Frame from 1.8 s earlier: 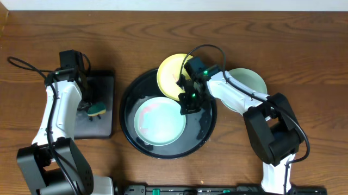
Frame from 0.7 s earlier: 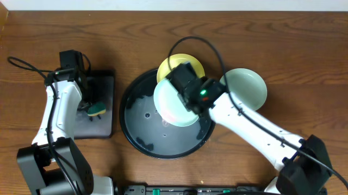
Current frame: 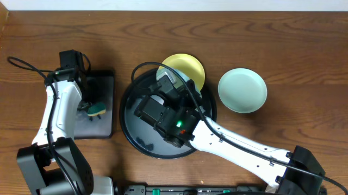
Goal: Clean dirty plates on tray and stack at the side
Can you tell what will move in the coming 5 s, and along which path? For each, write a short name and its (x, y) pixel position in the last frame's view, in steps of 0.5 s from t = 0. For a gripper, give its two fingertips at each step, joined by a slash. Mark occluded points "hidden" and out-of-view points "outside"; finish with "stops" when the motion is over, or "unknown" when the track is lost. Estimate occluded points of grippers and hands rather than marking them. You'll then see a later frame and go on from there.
light green plate: (179, 87) (173, 89) (161, 113) (210, 77) (247, 82) (244, 88) stops
yellow plate: (181, 77) (181, 77) (181, 77) (181, 77) (181, 77) (181, 77) (181, 77) (181, 77) (180, 76) (172, 89) (168, 99)
green and yellow sponge: (95, 106) (95, 106) (95, 106) (95, 106) (95, 106) (95, 106) (95, 106) (95, 106) (95, 105) (99, 100) (119, 96)
robot's left gripper: (90, 100)/(92, 100) (90, 100)/(92, 100) (91, 100)/(92, 100) (90, 100)/(92, 100) (90, 100)/(92, 100) (90, 100)/(92, 100) (90, 100)/(92, 99) (90, 100)/(92, 99) (90, 99)/(92, 99) (93, 96)/(94, 95) (117, 89)/(118, 88)
robot's right gripper: (192, 81)/(192, 81) (190, 81)/(190, 81) (180, 96)/(180, 96) (239, 72)/(239, 72) (273, 86)/(273, 86) (259, 83)/(270, 86) (207, 53)/(223, 51) (198, 67)/(205, 66) (201, 67)/(201, 67) (197, 84)/(197, 84) (189, 95)/(189, 95)

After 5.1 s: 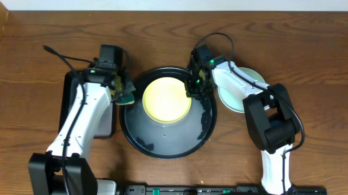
yellow plate: (167, 100) (167, 99) (167, 99) (167, 99) (167, 99) (167, 99) (166, 99) (166, 99) (166, 99) (167, 97) (172, 87)
green and yellow sponge: (124, 95) (144, 98) (155, 100) (166, 103) (169, 102) (171, 100) (166, 100) (159, 103) (163, 95) (131, 83) (125, 84)
robot's left gripper: (121, 89)/(123, 88) (148, 96)/(149, 96) (172, 97)/(174, 97) (166, 101)/(167, 101) (155, 98)/(156, 97) (169, 96)/(170, 95) (156, 96)/(157, 96) (159, 100)/(160, 99) (164, 92)/(166, 92) (122, 77)/(123, 76) (112, 78)/(113, 77)
robot's right gripper: (188, 96)/(188, 96) (188, 96)/(188, 96) (188, 96)/(188, 96) (188, 96)/(188, 96) (188, 96)/(188, 96) (188, 95)/(188, 95) (188, 95)/(188, 95) (188, 95)/(188, 95) (188, 95)/(188, 95) (188, 95)/(188, 95) (198, 85)/(198, 85)

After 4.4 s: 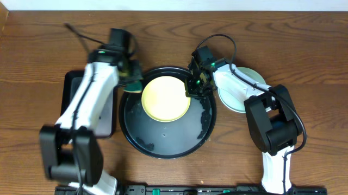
yellow plate: (166, 99) (171, 89) (176, 80) (182, 72) (191, 71) (203, 71) (215, 70) (235, 83) (243, 89) stops
green and yellow sponge: (133, 83) (126, 83) (120, 84) (115, 85) (115, 85) (115, 86) (115, 86) (115, 87) (102, 93) (97, 104) (99, 106)
robot's left gripper: (130, 77)/(131, 77) (112, 78)/(113, 77) (112, 78)/(113, 77) (112, 78)/(113, 77) (112, 79)/(113, 78) (112, 79)/(113, 79) (112, 80)/(113, 79) (112, 80)/(113, 79) (102, 91)/(103, 90) (88, 99)/(93, 97) (82, 97)/(98, 92)
robot's right gripper: (188, 95)/(188, 95) (197, 91)/(197, 91) (196, 78)/(196, 78) (200, 71)/(200, 71) (198, 71)/(198, 71) (195, 79)/(195, 79) (244, 68)/(244, 68) (272, 86)/(273, 86) (251, 82)/(263, 85) (219, 81)/(235, 80) (220, 83)/(236, 82)

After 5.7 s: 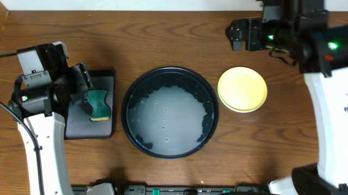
robot's left gripper: (64, 79)/(87, 72) (64, 79)/(87, 72) (64, 79)/(87, 72) (64, 79)/(87, 72) (64, 79)/(87, 72) (64, 79)/(87, 72) (64, 79)/(87, 72) (64, 79)/(87, 72) (61, 77)/(88, 72) (82, 106)/(105, 101) (88, 114)/(110, 110)
robot's right gripper: (228, 31)/(261, 28) (251, 50)/(288, 48) (276, 41)/(318, 39) (273, 80)/(311, 79) (257, 103)/(289, 101) (254, 112)/(284, 109) stops

